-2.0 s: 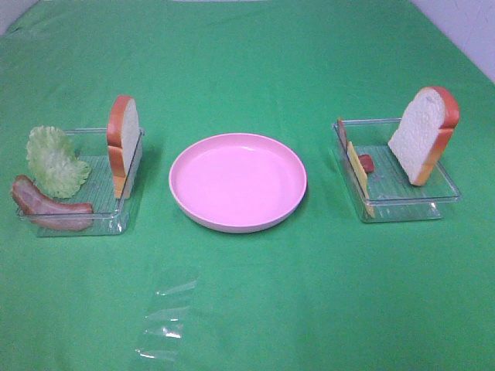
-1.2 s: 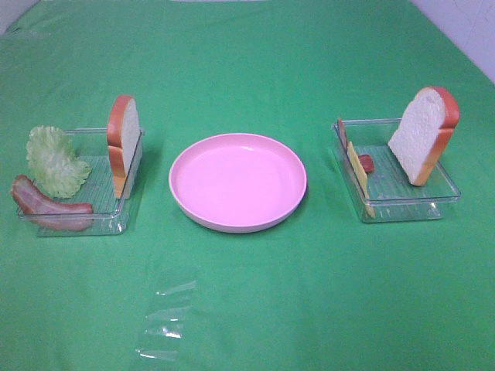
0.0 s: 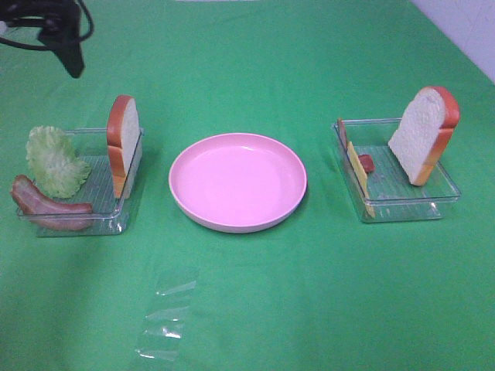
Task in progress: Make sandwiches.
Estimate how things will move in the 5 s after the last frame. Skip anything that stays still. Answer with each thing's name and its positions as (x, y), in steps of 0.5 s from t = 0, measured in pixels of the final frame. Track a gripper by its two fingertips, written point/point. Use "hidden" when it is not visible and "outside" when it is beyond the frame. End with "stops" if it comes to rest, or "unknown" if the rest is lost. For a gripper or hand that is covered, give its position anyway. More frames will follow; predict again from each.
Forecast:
bread slice: (124, 145) (124, 145) (124, 145) (122, 146) (119, 146) (116, 145) (108, 101) (132, 89) (175, 125) (214, 141) (247, 155)
left gripper: (0, 73)/(77, 78) (66, 103)/(140, 107) (86, 134)/(148, 139) (93, 140)/(135, 146) (101, 140)/(127, 145) (100, 137)/(122, 144) (87, 89)/(112, 96) (104, 73)/(133, 80) (145, 114)/(175, 117) (185, 135)/(212, 134) (219, 154)/(244, 149)

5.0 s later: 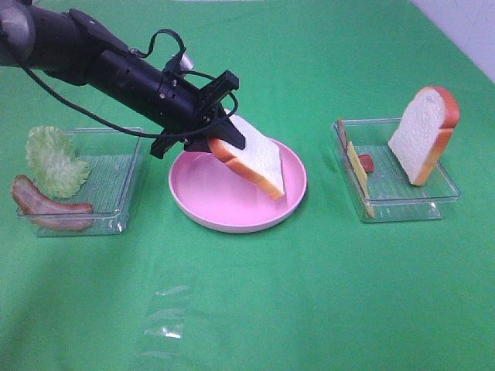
bread slice: (247, 155) (247, 160) (241, 172) (236, 175) (233, 184) stops
left gripper: (219, 154)/(244, 149) (218, 158)/(248, 151) (209, 170)/(255, 151) (193, 169)/(238, 151) (153, 129)/(204, 119) (103, 122)/(155, 118) (50, 132)/(101, 131) (1, 141)/(51, 144) (11, 150)/(51, 151) (20, 159)/(51, 159) (31, 157)/(43, 160)

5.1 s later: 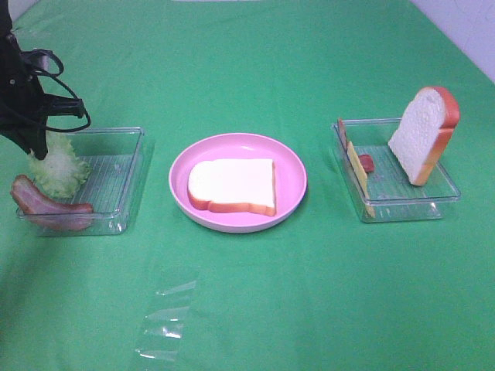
lettuce leaf: (57, 164) (37, 125) (119, 92) (174, 108) (218, 141) (258, 172) (245, 172) (240, 176) stops
left gripper: (32, 157)/(42, 160) (19, 116)/(28, 121) (100, 84)/(111, 87) (155, 101)/(166, 104) (197, 137)/(208, 140) (235, 170)/(246, 174) (219, 166)/(229, 170) (186, 139)/(222, 146) (128, 108)/(197, 120) (58, 134)/(128, 143) (30, 165)/(92, 171)

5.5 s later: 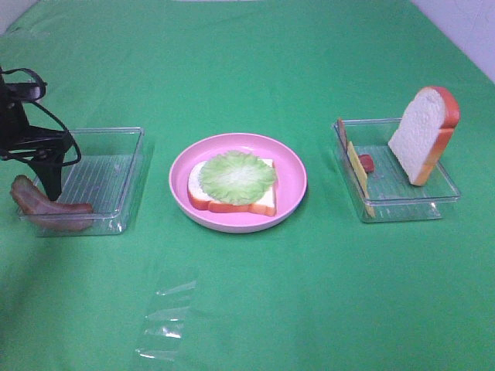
bacon strip: (49, 208) (49, 208) (49, 208) (63, 202) (125, 168) (187, 134) (247, 123) (269, 157) (255, 167) (242, 165) (241, 166)
left gripper: (0, 199)/(54, 201) (0, 200)/(46, 201) (6, 198)/(37, 199) (31, 187)/(41, 189) (97, 151)/(107, 153) (162, 115)/(172, 117) (228, 105)/(238, 107) (251, 143)/(261, 145) (228, 152)/(237, 155) (211, 149)/(219, 151) (209, 149)/(220, 152)

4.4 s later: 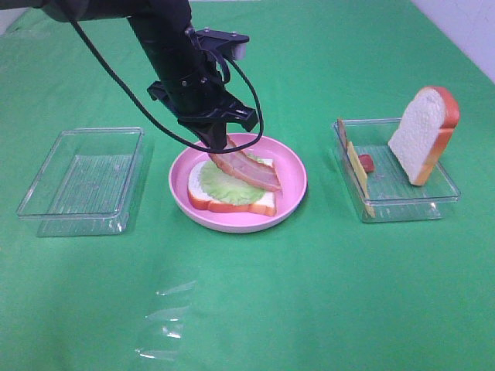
bacon strip: (242, 165) (242, 165) (236, 175) stops
left gripper: (211, 149)/(219, 151) (211, 149)/(219, 151) (198, 144)/(228, 157) (170, 107)/(230, 124) (55, 58)/(114, 67) (0, 50)/(49, 57) outside outside outside outside outside

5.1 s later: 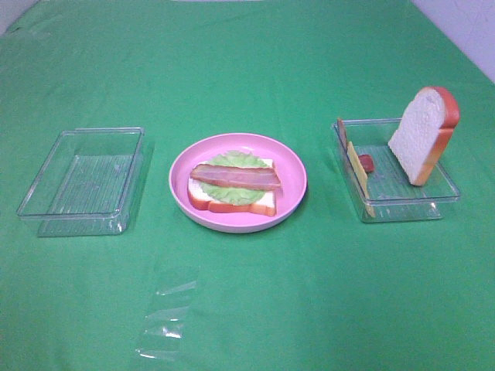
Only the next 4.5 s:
right gripper: outside (453, 68)/(489, 65) (335, 89)/(398, 85) (314, 117)/(370, 114) (312, 141)/(364, 137) (317, 143)/(354, 141) (316, 142)/(353, 140) (323, 142)/(347, 141) (334, 141)/(344, 140) (340, 141)/(346, 139)

